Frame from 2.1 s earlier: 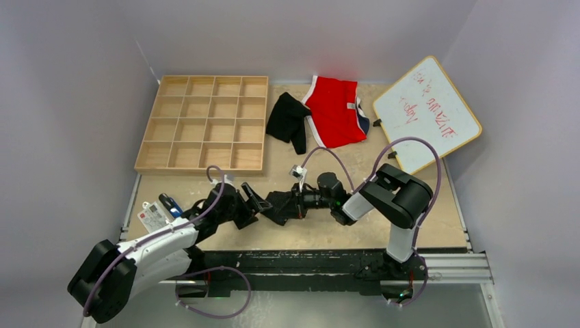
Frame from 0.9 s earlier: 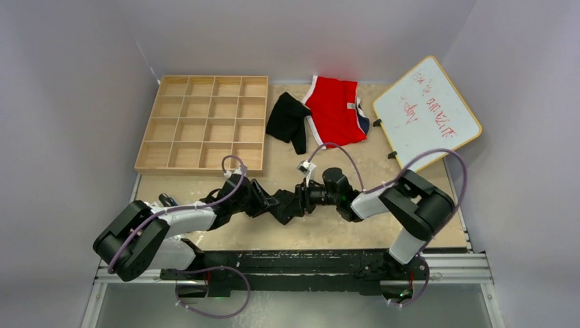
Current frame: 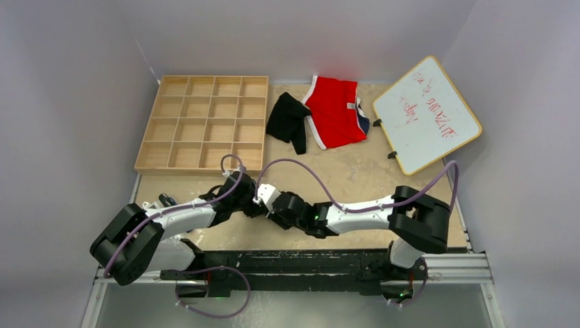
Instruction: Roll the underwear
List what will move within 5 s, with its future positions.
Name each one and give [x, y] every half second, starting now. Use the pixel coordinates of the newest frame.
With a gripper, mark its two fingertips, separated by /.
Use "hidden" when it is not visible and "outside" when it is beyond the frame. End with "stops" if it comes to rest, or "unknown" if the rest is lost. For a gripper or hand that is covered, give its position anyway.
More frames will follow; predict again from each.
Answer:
robot's left gripper: [269, 208]/[274, 204] [259, 216]/[271, 205] [263, 213]/[273, 201] [269, 209]/[272, 205] [265, 211]/[269, 206] [264, 211]/[268, 207] [257, 215]/[269, 202] [259, 213]/[268, 203] [262, 209]/[265, 206] [264, 209]/[267, 205] [259, 212]/[268, 202]

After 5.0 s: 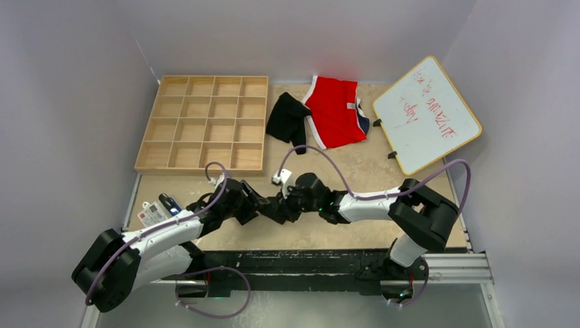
robot's left gripper: [258, 212]/[268, 202] [257, 209]/[269, 197] [266, 205]/[272, 199] [268, 204]/[271, 201] [269, 203]/[272, 200] [260, 205]/[271, 193] [247, 216]/[259, 200] [246, 221]/[259, 205] [259, 209]/[263, 205] [257, 210]/[261, 206] [252, 215]/[265, 200]
robot's right gripper: [275, 214]/[275, 213] [276, 214]/[276, 213] [277, 214]/[278, 214] [277, 211]/[283, 198] [282, 218]/[283, 199] [276, 215]/[277, 210] [263, 220]/[266, 218] [263, 219]/[265, 218] [263, 220]/[271, 214] [262, 220]/[268, 211] [267, 215]/[269, 213]

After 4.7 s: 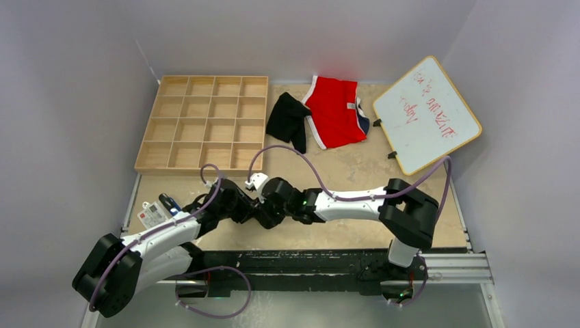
rolled black underwear: [266, 214] [267, 211] [269, 211] [273, 207] [270, 202] [262, 182] [251, 152] [249, 155] stops
robot's left gripper: [256, 211]/[261, 206] [255, 217]/[267, 202] [264, 215]/[273, 203] [269, 212]/[277, 201] [275, 204]/[278, 201] [259, 180]/[262, 177] [246, 149]/[249, 145] [247, 158]/[249, 154] [247, 159]/[250, 153] [241, 159]/[250, 144] [242, 141]/[251, 128]
robot's right gripper: [264, 217]/[265, 216] [271, 213]/[272, 213] [274, 213]/[275, 213] [276, 212]/[277, 212] [276, 209]/[282, 210] [291, 196]/[306, 192] [303, 200]/[321, 194] [304, 202]/[322, 196] [305, 204]/[323, 197] [305, 203]/[324, 196] [307, 195]/[328, 190]

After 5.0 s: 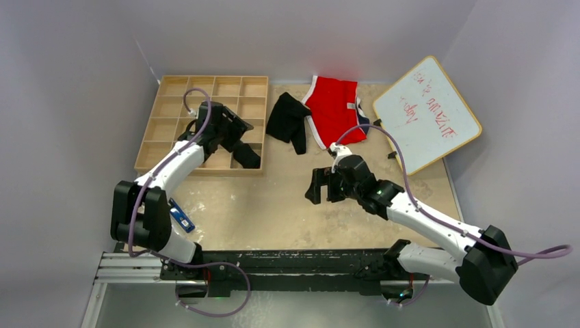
black boxer briefs: [288, 121] [288, 121] [288, 121] [295, 135] [302, 189] [304, 190] [309, 188] [319, 185] [325, 183] [326, 185] [330, 197]
robot's left gripper: [243, 140]/[252, 127] [250, 153]/[261, 142] [244, 138]/[259, 128] [243, 159]/[258, 150] [249, 171]/[262, 164] [266, 189]/[280, 185] [265, 190]/[279, 185] [255, 183]/[271, 179] stops
robot's right gripper: [307, 193]/[329, 189] [301, 141]/[323, 142] [298, 134]/[303, 134] [309, 132]/[309, 132] [305, 217]/[317, 209] [325, 195]/[340, 197] [329, 202]/[329, 202] [338, 142]/[338, 142] [330, 155]/[330, 155] [332, 153]/[332, 153] [353, 164]/[353, 164]

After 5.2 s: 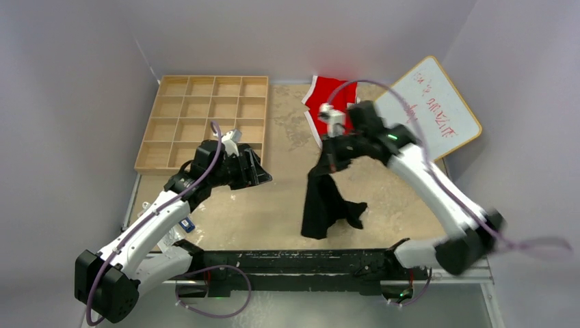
black boxer briefs: [327, 205] [306, 206] [306, 206] [306, 206] [306, 205] [306, 204] [304, 207] [303, 204] [310, 185] [310, 201] [314, 211]
robot's left gripper: [256, 181]/[271, 177] [251, 183]/[267, 180] [263, 186]/[279, 184] [274, 185]/[291, 185] [278, 189]/[287, 189] [283, 186]/[284, 187] [278, 192]/[280, 192] [278, 189]/[279, 189] [270, 173]/[272, 174] [270, 190]/[271, 191] [294, 186]/[296, 186]
robot's right gripper: [313, 173]/[313, 173] [286, 163]/[299, 158] [331, 188]/[348, 188] [330, 189]/[344, 190] [333, 195]/[336, 196] [335, 185]/[345, 186] [333, 199]/[342, 200] [337, 187]/[337, 187] [354, 162]/[354, 162] [360, 178]/[360, 178] [354, 178]/[354, 178]

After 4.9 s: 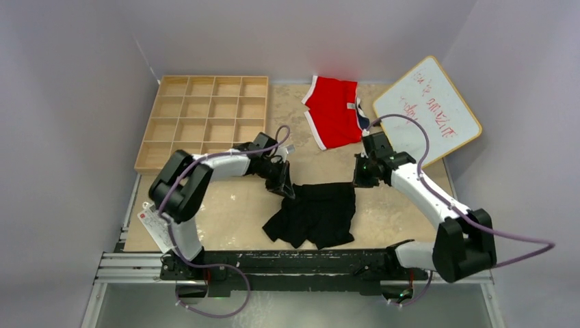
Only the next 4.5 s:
black boxer briefs: [314, 215] [318, 190] [318, 188] [321, 191] [322, 192] [322, 192] [322, 192] [321, 192] [319, 195] [316, 201]
robot's left gripper: [294, 196]/[295, 196] [278, 158]/[293, 158] [261, 183]/[278, 185] [253, 189]/[273, 188] [261, 196]/[279, 193] [266, 204]/[279, 200] [268, 202]/[278, 198] [273, 194]/[274, 194] [267, 201]/[268, 200] [250, 229]/[266, 221]
robot's right gripper: [353, 184]/[353, 184] [359, 158]/[366, 160] [333, 182]/[341, 183] [341, 211]/[351, 216] [337, 191]/[346, 194] [331, 204]/[338, 206] [331, 213]/[337, 215] [331, 217]/[337, 219] [334, 219]/[341, 222] [328, 184]/[338, 188]

